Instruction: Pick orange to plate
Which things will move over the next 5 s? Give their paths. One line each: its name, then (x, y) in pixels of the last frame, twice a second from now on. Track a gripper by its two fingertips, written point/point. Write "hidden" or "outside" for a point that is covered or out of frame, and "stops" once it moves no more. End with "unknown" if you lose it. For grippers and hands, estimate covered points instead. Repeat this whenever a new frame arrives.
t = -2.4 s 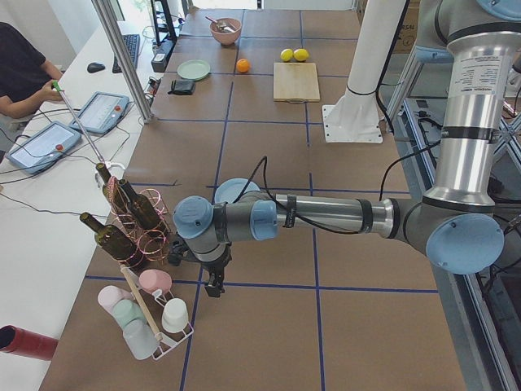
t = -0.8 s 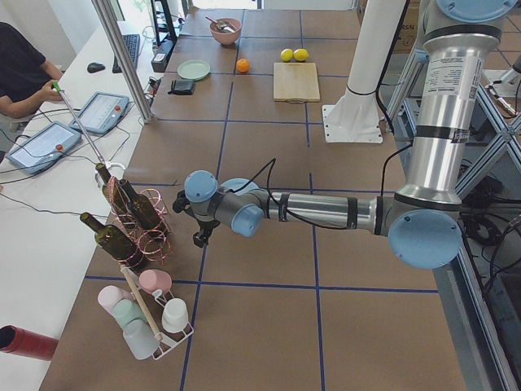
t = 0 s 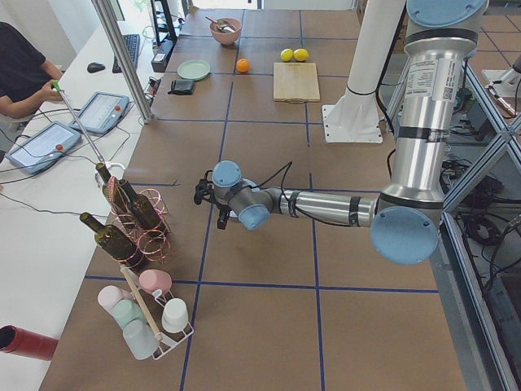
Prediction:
light blue plate: (238, 197) (238, 197) (238, 197) (237, 191) (237, 185) (237, 179) (235, 151) (233, 124) (242, 118) stops
robot's left gripper: (223, 225)/(230, 204) (230, 223)/(234, 205) (233, 220)/(235, 209) (235, 220)/(237, 211) (237, 215)/(237, 215) (232, 202)/(232, 201) (218, 160)/(218, 159) (238, 135)/(238, 134) (249, 129)/(249, 128) (250, 129)/(250, 128) (242, 137)/(239, 121)
robot's right gripper: (250, 3)/outside (249, 3)/outside (249, 3)/outside (249, 3)/outside (248, 2)/outside (246, 3)/outside (243, 17)/(244, 12) (240, 33)/(242, 28) (238, 41)/(241, 35) (238, 44)/(241, 38) (239, 51)/(241, 45)

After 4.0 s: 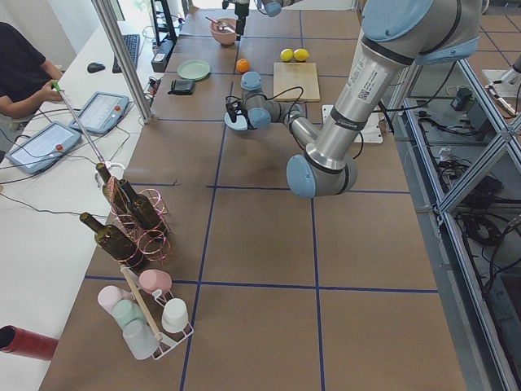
orange: (243, 66) (243, 66) (243, 66) (243, 66) (243, 66) (243, 66) (243, 66) (243, 66) (243, 66) (240, 65) (236, 77)
robot's left gripper: (249, 129)/(249, 128) (250, 130)/(249, 128) (241, 137)/(238, 121) (227, 140)/(227, 122) (222, 142)/(221, 125) (222, 143)/(222, 125) (221, 143)/(221, 125) (220, 143)/(220, 125) (219, 143)/(218, 125) (209, 147)/(212, 130) (197, 165)/(208, 149)
robot's right gripper: (238, 41)/(241, 35) (239, 44)/(241, 39) (239, 52)/(241, 45) (242, 63)/(244, 55) (242, 66)/(243, 58) (239, 69)/(240, 60) (239, 70)/(240, 60) (240, 70)/(241, 61) (240, 70)/(241, 63) (236, 67)/(238, 61) (231, 80)/(234, 75)

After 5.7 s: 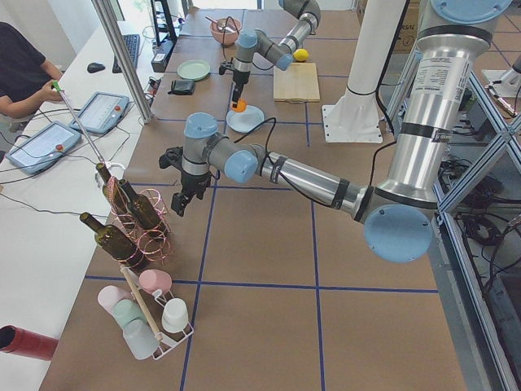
orange: (239, 105) (239, 110) (240, 114) stops
robot's left gripper: (181, 214)/(199, 199) (178, 219)/(197, 204) (178, 228)/(196, 211) (176, 240)/(193, 222) (188, 267)/(203, 242) (214, 282)/(225, 254) (214, 287)/(225, 258) stops
robot's right gripper: (234, 108)/(237, 101) (238, 118)/(241, 110) (238, 114)/(242, 104) (232, 83)/(236, 73) (235, 46)/(235, 37) (238, 25)/(236, 17) (246, 12)/(245, 5) (252, 7)/(251, 1) (255, 6)/(255, 1) stops

